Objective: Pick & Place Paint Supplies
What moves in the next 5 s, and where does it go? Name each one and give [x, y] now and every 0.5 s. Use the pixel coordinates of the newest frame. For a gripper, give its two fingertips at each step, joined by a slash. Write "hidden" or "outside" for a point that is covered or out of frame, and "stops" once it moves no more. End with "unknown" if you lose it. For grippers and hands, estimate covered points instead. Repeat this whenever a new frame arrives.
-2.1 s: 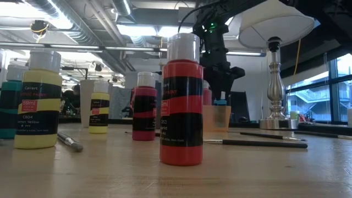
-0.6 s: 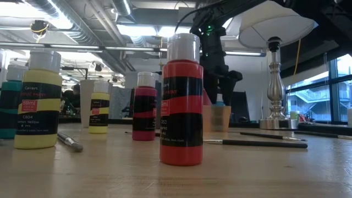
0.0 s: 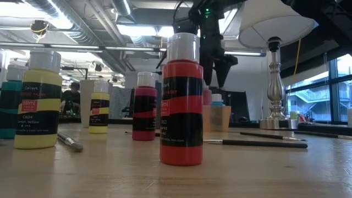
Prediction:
robot's right gripper: [209, 86]/[221, 88] [199, 51]/[212, 62] outside [249, 3]/[258, 18] [293, 65]/[297, 69] [304, 102]/[305, 102] [303, 86]/[301, 88] [286, 75]/[294, 89] [282, 90]/[295, 102] [286, 106]/[300, 116] [303, 123]/[313, 128]

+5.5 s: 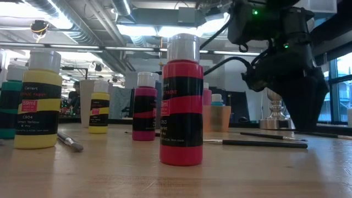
robot's right gripper: [301, 132]/[310, 133] [295, 132]/[305, 132] [300, 135]/[309, 135] [296, 135]/[306, 135] [298, 139]/[308, 139] [302, 144]/[312, 144] [298, 145]/[309, 144] [294, 145]/[307, 143] [297, 145]/[308, 144] [297, 144]/[305, 144] [293, 144]/[300, 143]

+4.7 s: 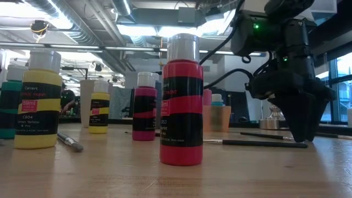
thin black paintbrush: [273, 136] [273, 136] [273, 136] [273, 136] [273, 136] [272, 136] [268, 136] [260, 123] [223, 73] hidden hidden
robot's right gripper: [295, 144]/[303, 143] [293, 144]/[301, 143] [296, 144]/[302, 143] [301, 144]/[306, 144] [310, 147]/[315, 147] [318, 151]/[319, 151] [312, 148]/[312, 148] [297, 131]/[297, 131] [256, 77]/[256, 77] outside outside

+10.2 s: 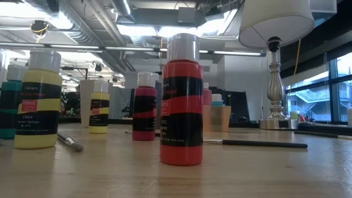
thin black paintbrush: hidden [81, 16] [86, 36] [89, 46] [92, 55] [93, 54] [93, 58] [93, 58] [93, 58] [92, 66] hidden
robot's left gripper: outside [89, 24]/[89, 24] [93, 45]/[94, 45] [97, 55]/[97, 55] [98, 61]/[98, 61] [98, 63]/[98, 63] [99, 63]/[99, 63] [99, 65]/[99, 64] [98, 65]/[99, 63] stops

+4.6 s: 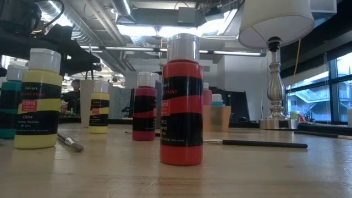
robot's left gripper: [97, 67]/[100, 61] [97, 67]/[100, 62] [97, 41]/[98, 33] [97, 26]/[95, 13] [97, 21]/[93, 8] [96, 18]/[91, 4] [93, 14]/outside [89, 16]/outside [89, 17]/[82, 1] [89, 23]/[83, 7] [89, 22]/[82, 6]
robot's right gripper: outside outside outside outside outside outside outside [183, 5]/[204, 32] [183, 28]/[207, 49] [177, 46]/[199, 62] [173, 57]/[196, 72]

